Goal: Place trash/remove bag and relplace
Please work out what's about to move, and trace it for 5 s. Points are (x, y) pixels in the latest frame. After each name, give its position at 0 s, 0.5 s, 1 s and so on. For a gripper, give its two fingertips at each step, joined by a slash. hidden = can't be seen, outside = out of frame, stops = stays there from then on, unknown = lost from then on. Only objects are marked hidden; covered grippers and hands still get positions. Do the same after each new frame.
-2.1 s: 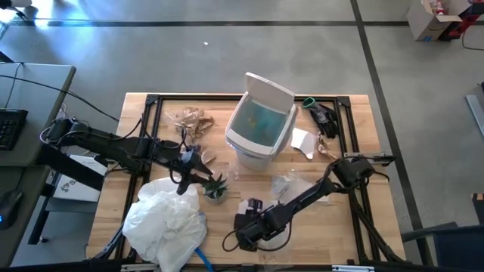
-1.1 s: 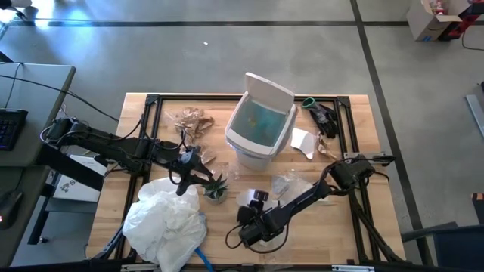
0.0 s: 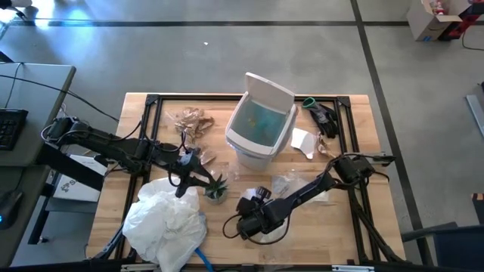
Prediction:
robot's right gripper: (246, 208)/(249, 203) (257, 199)/(261, 195) (251, 192)/(256, 189) (246, 191)/(250, 188) (262, 183)/(266, 181) (256, 192)/(260, 190) (251, 196)/(258, 193) (250, 196)/(256, 194) (251, 195)/(251, 195) (244, 195)/(244, 194) (237, 189)/(237, 189)

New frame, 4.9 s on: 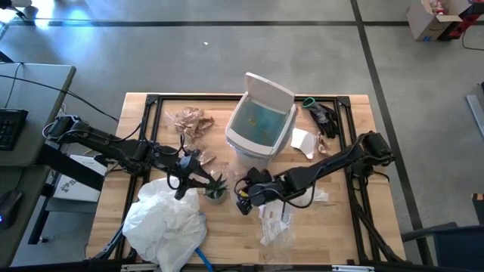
white paper scrap: hidden hidden (243, 159) (241, 190) (241, 190) (241, 190) (241, 190) (241, 190) (241, 183) (246, 197) hidden
robot's right gripper: (238, 191)/(238, 191) (237, 176)/(237, 176) (247, 138)/(247, 138) (248, 141)/(248, 141) (243, 211)/(244, 210) (236, 218)/(240, 206) (237, 208)/(241, 197) (239, 197)/(242, 188) (244, 186)/(244, 185) (248, 200)/(248, 200) (245, 199)/(245, 199)

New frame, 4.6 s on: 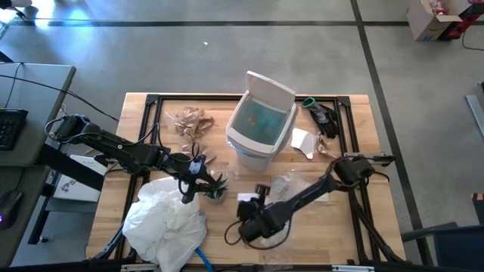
white paper scrap: (247, 200) hidden hidden hidden hidden hidden (265, 141) stops
robot's left gripper: (215, 185)/(214, 192) (216, 185)/(214, 191) (216, 185)/(215, 191) (216, 185)/(215, 191) (216, 185)/(215, 191) (217, 185)/(215, 191) (222, 183)/(220, 189) (220, 162)/(220, 168) (206, 157)/(207, 162) (189, 133)/(193, 137) (196, 146)/(199, 149)
robot's right gripper: (249, 203)/(249, 203) (245, 193)/(245, 193) (258, 136)/(258, 136) (264, 120)/(264, 120) (262, 117)/(269, 111) (265, 149)/(269, 142) (280, 205)/(283, 197) (270, 219)/(273, 212) (267, 209)/(270, 202) stops

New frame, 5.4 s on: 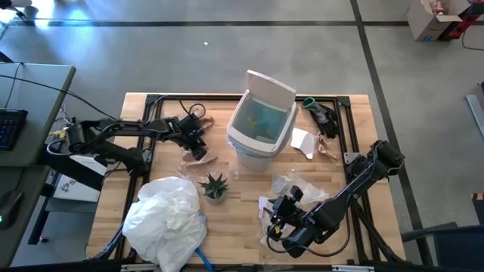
large brown paper piece: (198, 158) (203, 157) (203, 153) (205, 142) (210, 123) (254, 116) (263, 116) (259, 129) stops
robot's left gripper: (201, 146)/(204, 150) (206, 150)/(206, 150) (211, 147)/(211, 147) (208, 134)/(208, 134) (219, 109)/(219, 109) (261, 104)/(261, 104) (265, 103)/(266, 107) (258, 102)/(260, 111) (214, 129)/(214, 137) (201, 148)/(202, 155) (199, 149)/(200, 154)

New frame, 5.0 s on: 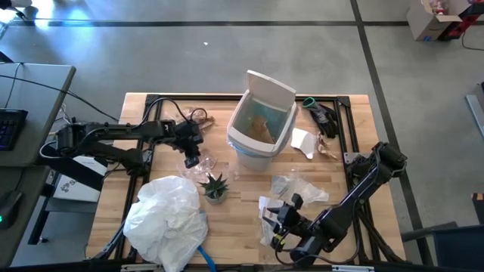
small brown paper piece: (203, 159) (203, 159) (209, 157) (214, 142) (214, 126) (228, 109) (256, 116) (258, 128) stops
robot's left gripper: (199, 149)/(200, 154) (201, 152)/(203, 157) (206, 151)/(206, 151) (212, 138)/(212, 138) (205, 123)/(205, 123) (220, 107)/(220, 107) (246, 108)/(247, 109) (238, 105)/(240, 113) (207, 120)/(209, 129) (197, 143)/(199, 150) (198, 159)/(199, 166)

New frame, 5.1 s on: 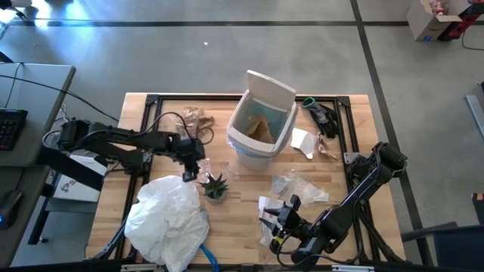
clear plastic wrapper: (194, 168) (196, 163) (198, 158) (200, 149) (201, 122) (227, 112) (258, 114) (263, 120) (261, 122) stops
robot's left gripper: (200, 162)/(201, 169) (204, 168)/(204, 172) (203, 161)/(203, 161) (207, 141)/(207, 141) (208, 112)/(208, 112) (243, 96)/(243, 96) (269, 103)/(269, 103) (268, 106)/(269, 108) (263, 101)/(264, 109) (228, 127)/(228, 135) (213, 153)/(213, 160)
robot's right gripper: (260, 217)/(264, 211) (260, 217)/(264, 211) (260, 217)/(264, 211) (260, 216)/(263, 209) (259, 216)/(263, 209) (257, 211)/(260, 205) (255, 215)/(258, 209) (253, 218)/(256, 212) (251, 219)/(255, 212) (251, 224)/(254, 217) (254, 225)/(258, 219)

